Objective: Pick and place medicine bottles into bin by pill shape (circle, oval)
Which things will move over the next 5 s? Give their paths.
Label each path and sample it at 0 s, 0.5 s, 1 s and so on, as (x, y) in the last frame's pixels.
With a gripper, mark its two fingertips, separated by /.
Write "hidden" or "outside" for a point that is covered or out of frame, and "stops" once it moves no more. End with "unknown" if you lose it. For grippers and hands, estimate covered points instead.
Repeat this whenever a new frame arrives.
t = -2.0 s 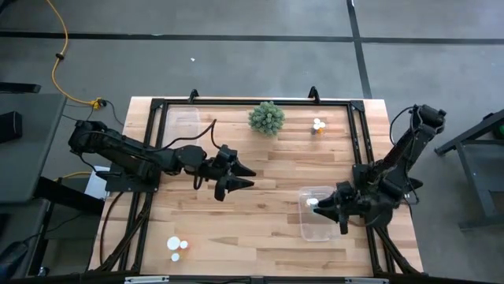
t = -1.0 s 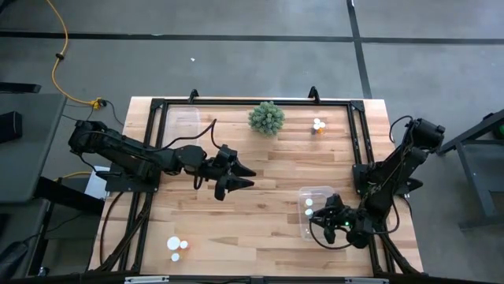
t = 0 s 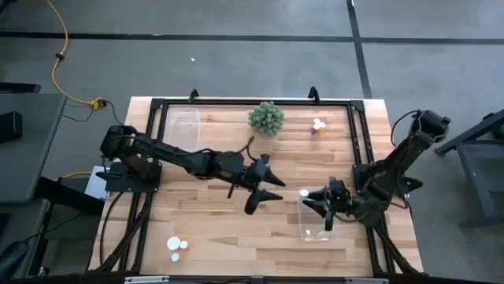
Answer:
green medicine bottle with white cap: (303, 196) (301, 192) (298, 189) (296, 185) (295, 183) (293, 180) (293, 180) (293, 179) (289, 183) (285, 187) (285, 187)
robot's left gripper: (286, 188)/(283, 199) (294, 182)/(293, 194) (287, 189)/(285, 201) (293, 186)/(291, 198) (294, 181)/(294, 192) (295, 182)/(294, 188) (295, 183)/(294, 188) (294, 183)/(294, 188) (290, 188)/(290, 193) (284, 189)/(284, 195) (284, 189)/(284, 194)
robot's right gripper: (302, 200)/(303, 195) (295, 199)/(295, 193) (296, 194)/(296, 188) (294, 187)/(294, 181) (292, 184)/(292, 179) (292, 184)/(292, 179) (292, 184)/(292, 179) (292, 186)/(292, 177) (301, 182)/(302, 170) (297, 192)/(297, 178) (287, 192)/(288, 179)

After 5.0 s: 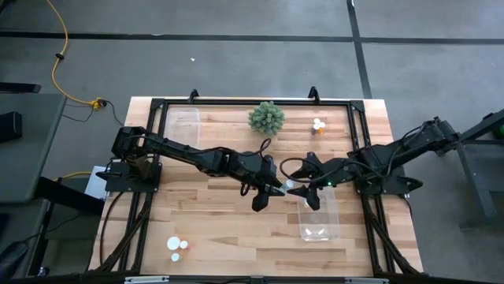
green medicine bottle with white cap: (285, 187) (285, 187) (285, 187) (286, 188) (293, 191) (307, 197) (322, 202) (320, 203) (317, 205) stops
robot's left gripper: (284, 189)/(284, 194) (284, 189)/(284, 194) (284, 189)/(284, 194) (285, 188)/(284, 196) (276, 182)/(275, 193) (257, 158)/(256, 171) (258, 154)/(256, 166) (258, 151)/(257, 163) stops
robot's right gripper: (287, 192)/(288, 179) (287, 190)/(288, 183) (288, 190)/(288, 183) (289, 190)/(289, 184) (297, 190)/(297, 184) (325, 207)/(326, 200) (321, 205)/(322, 199) (318, 204)/(319, 199) (316, 206)/(317, 200) (316, 210)/(318, 201) (321, 202)/(323, 188)

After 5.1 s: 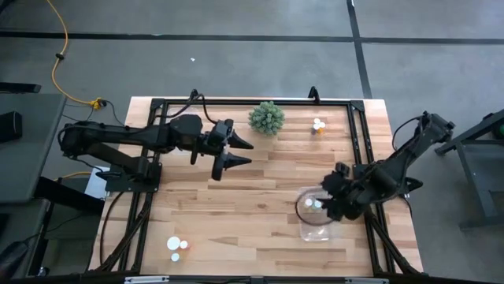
robot's left gripper: (253, 148)/(251, 160) (226, 138)/(224, 150) (223, 147)/(222, 160) (223, 146)/(222, 159) (222, 144)/(222, 156) (223, 147)/(222, 160) (223, 145)/(222, 158) stops
robot's right gripper: (315, 197)/(319, 183) (277, 172)/(280, 158) (274, 169)/(276, 154) (274, 165)/(277, 150) (275, 165)/(277, 151) (275, 162)/(278, 148) (300, 121)/(312, 118) (320, 122)/(332, 120) (314, 121)/(325, 119) (322, 120)/(333, 117) (323, 128)/(328, 119)

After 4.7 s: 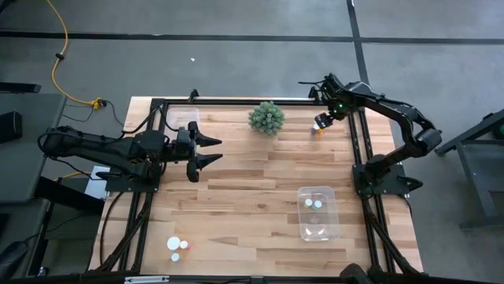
orange medicine bottle with white cap: (320, 129) (320, 129) (320, 129) (320, 129) (320, 129) (320, 129) (321, 129) (327, 123) (322, 146) (314, 177) (309, 195)
robot's right gripper: (324, 124)/(334, 118) (325, 129)/(327, 118) (323, 130)/(323, 119) (323, 131)/(322, 121) (322, 129)/(322, 123) (322, 128)/(322, 123) (322, 128)/(322, 124) (328, 122)/(329, 118) (330, 131)/(332, 127) (306, 166)/(306, 161) (322, 212)/(322, 206)

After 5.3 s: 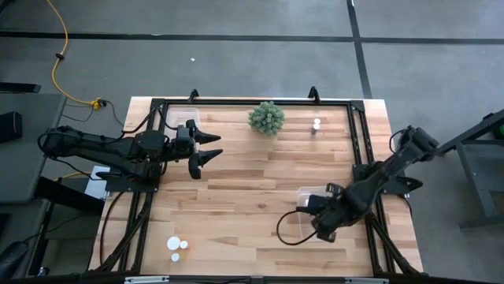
robot's right gripper: (320, 217)/(322, 212) (315, 216)/(317, 211) (312, 217)/(315, 211) (310, 216)/(313, 209) (309, 216)/(312, 210) (309, 220)/(315, 209) (301, 215)/(304, 203) (283, 178)/(285, 168) (274, 156)/(274, 145) (274, 155)/(274, 144) (283, 123)/(292, 119)

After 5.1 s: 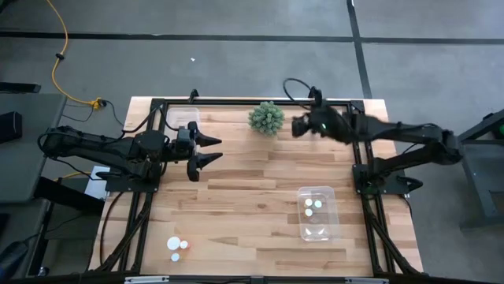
pale green medicine bottle with white cap: hidden (316, 124) (316, 124) (316, 124) (316, 124) (315, 122) (314, 113) (312, 105) hidden hidden hidden
robot's right gripper: (293, 117)/(304, 113) (312, 114)/(323, 115) (312, 121)/(323, 122) (312, 120)/(320, 121) (313, 120)/(318, 121) (314, 119)/(319, 120) (311, 108)/(316, 108) (307, 108)/(312, 106) (304, 154)/(308, 151) (310, 207)/(313, 202) (313, 218)/(316, 213)

